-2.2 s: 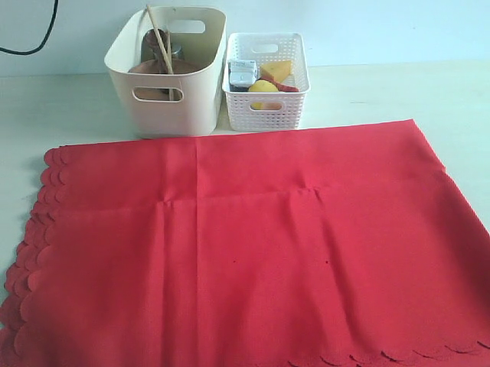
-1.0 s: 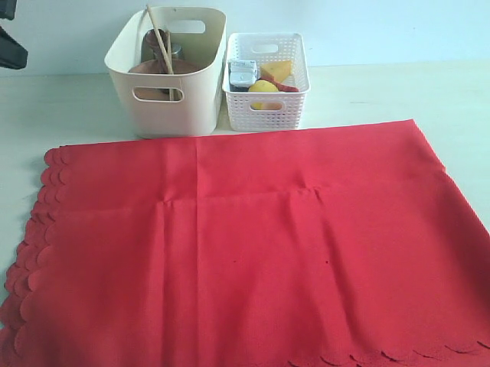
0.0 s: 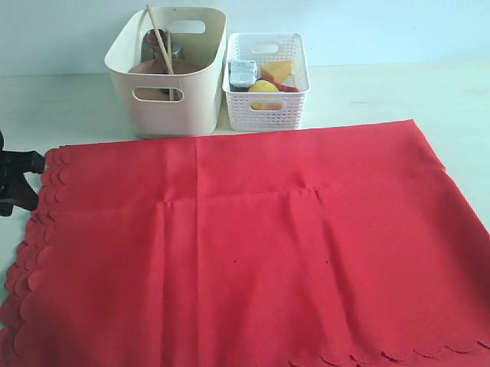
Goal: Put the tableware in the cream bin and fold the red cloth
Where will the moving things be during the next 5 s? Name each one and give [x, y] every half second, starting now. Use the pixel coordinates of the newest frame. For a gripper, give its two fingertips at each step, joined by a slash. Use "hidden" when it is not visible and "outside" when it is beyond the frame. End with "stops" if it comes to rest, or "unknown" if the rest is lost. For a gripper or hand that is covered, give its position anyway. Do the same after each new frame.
red cloth: [248, 251] [248, 251] [248, 251] [248, 251] [248, 251] [248, 251] [249, 251] [242, 251] [210, 249] stops
robot's left gripper: [30, 206]/[56, 201] [20, 210]/[68, 199] [24, 210]/[72, 197] [33, 239]/[80, 225] [36, 249]/[82, 237] [71, 252]/[110, 237] [86, 258]/[103, 252] [79, 257]/[81, 256] [5, 247]/[8, 246] outside/[2, 225] [46, 213]/[48, 212]
robot's right gripper: outside outside outside outside outside outside outside [464, 170]/[464, 170] [383, 198]/[384, 198] [352, 222]/[352, 222] [351, 233]/[351, 233]

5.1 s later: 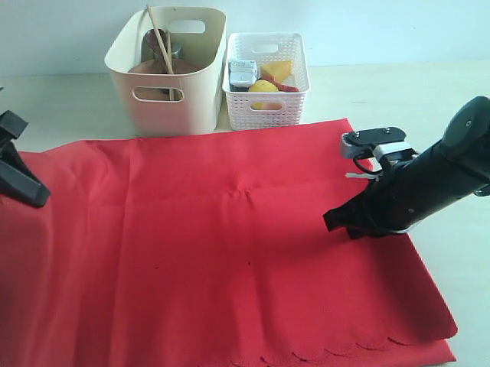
red cloth: [207, 248] [229, 246] [260, 245] [285, 245] [286, 245] [286, 246] [289, 246] [300, 243] [309, 244] [313, 248] [313, 248]
robot's left gripper: [60, 203]/[62, 202] [143, 142]/[145, 140] [248, 168]/[251, 167] [314, 181]/[316, 180] [329, 169]/[373, 151] [230, 111]/[272, 104] [216, 174]/[257, 165] [260, 188]/[264, 186] [343, 149]/[357, 138] [287, 134]/[318, 128] [234, 155]/[234, 155]
robot's right gripper: [351, 234]/[351, 234] [350, 232]/[350, 232] [349, 232]/[349, 232] [414, 181]/[414, 181] [444, 160]/[445, 160] [445, 160]/[445, 160] [440, 155]/[441, 155] [437, 153]/[437, 152] [432, 153]/[433, 153] [409, 173]/[410, 173] [368, 225]/[368, 225]

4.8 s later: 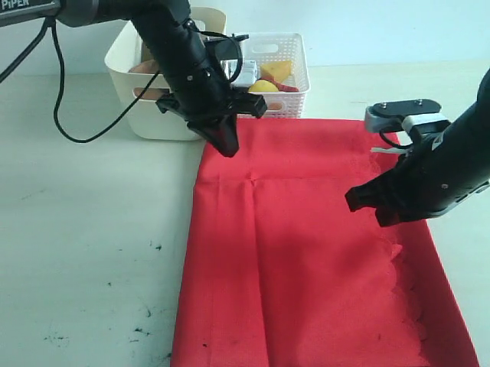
red cloth: [313, 248] [313, 248] [313, 248] [313, 248] [313, 248] [313, 248] [313, 248] [322, 247] [355, 244] [406, 238] [434, 228]
robot's left gripper: [251, 153]/[254, 154] [213, 156]/[214, 156] [139, 137]/[139, 138] [46, 125]/[47, 126] outside outside outside stops
robot's right gripper: [381, 219]/[381, 219] [361, 219]/[361, 219] [360, 218]/[361, 218] [360, 218]/[361, 218] [349, 217]/[349, 217] [298, 237]/[298, 237] [279, 212]/[279, 212] [300, 236]/[300, 236] [349, 239]/[349, 239] [407, 240]/[407, 240] [442, 231]/[442, 231]

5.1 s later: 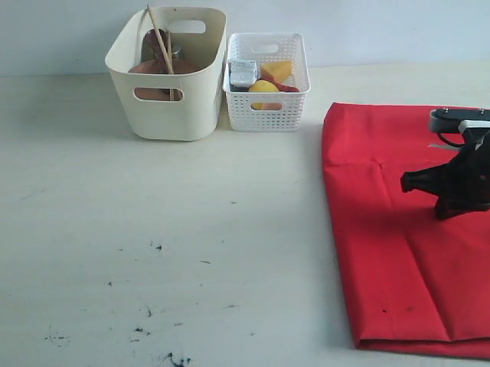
red cloth: [436, 226] [423, 175] [404, 138] [398, 126] stops
robot's right gripper: [442, 223]/[442, 223] [420, 174]/[420, 174] [396, 136]/[396, 136] [385, 118]/[385, 118] [419, 14]/[420, 14] outside outside outside outside outside outside

